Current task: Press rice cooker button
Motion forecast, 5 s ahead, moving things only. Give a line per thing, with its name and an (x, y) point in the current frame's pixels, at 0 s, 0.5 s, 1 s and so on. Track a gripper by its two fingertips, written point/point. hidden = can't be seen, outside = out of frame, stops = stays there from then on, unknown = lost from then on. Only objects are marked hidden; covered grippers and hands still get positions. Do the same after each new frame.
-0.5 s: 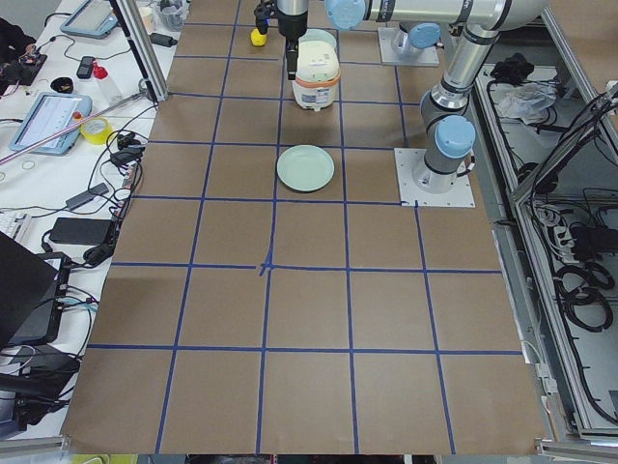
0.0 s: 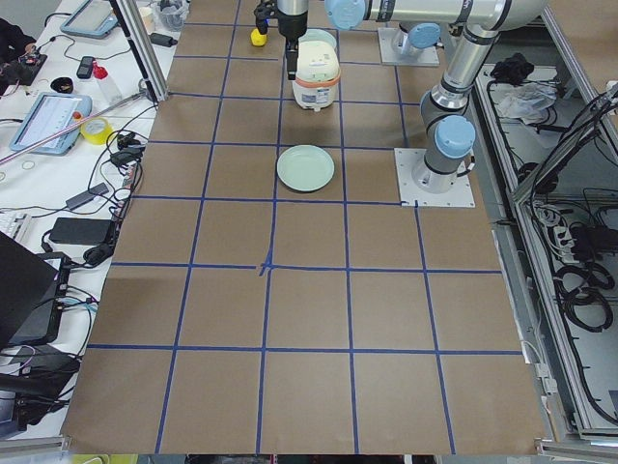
right gripper: outside outside outside outside outside outside outside (303, 25)/(303, 23) (305, 29)/(305, 27) (307, 35)/(307, 33) (309, 40)/(309, 38)

